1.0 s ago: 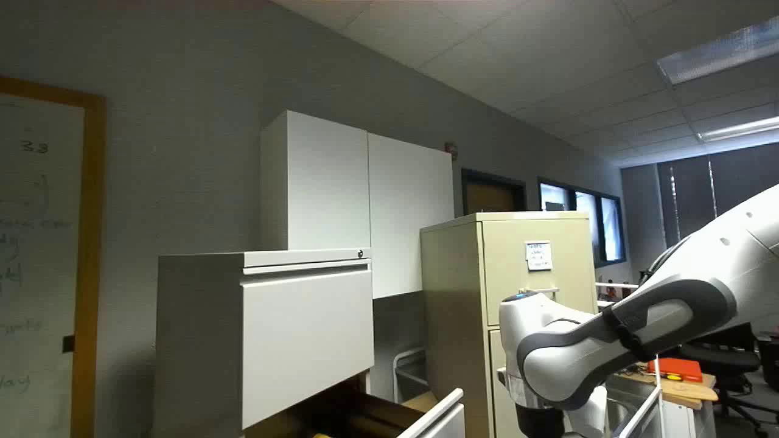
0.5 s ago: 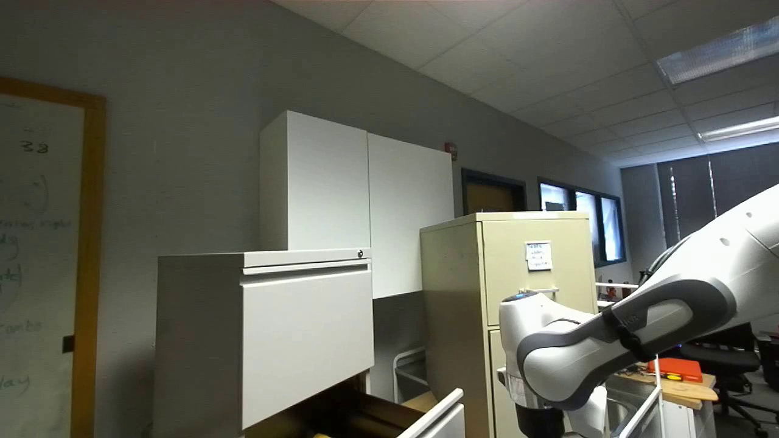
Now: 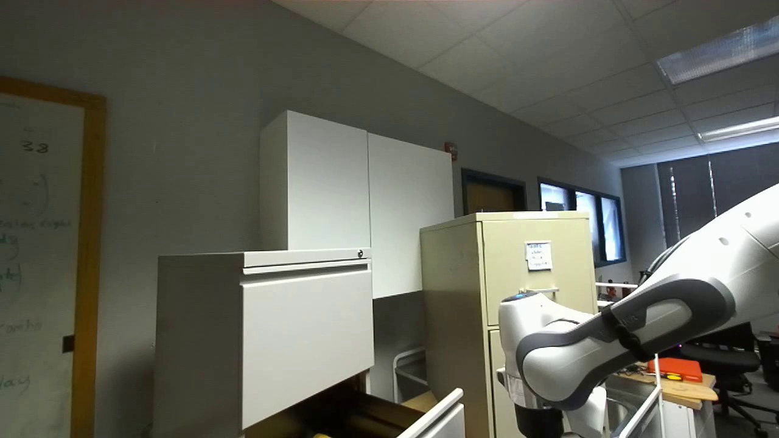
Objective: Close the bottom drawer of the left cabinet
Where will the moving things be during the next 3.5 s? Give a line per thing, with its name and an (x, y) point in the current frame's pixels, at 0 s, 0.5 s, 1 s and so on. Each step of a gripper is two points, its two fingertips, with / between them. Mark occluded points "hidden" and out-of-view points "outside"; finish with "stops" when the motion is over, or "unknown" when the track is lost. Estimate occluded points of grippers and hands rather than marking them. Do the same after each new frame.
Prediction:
white filing cabinet drawer: (377, 428) (377, 428) (377, 428) (371, 428) (365, 428) (351, 427) (333, 426) (324, 425)
gripper: outside outside outside outside outside outside (330, 433)/(330, 433) (307, 419)/(307, 419)

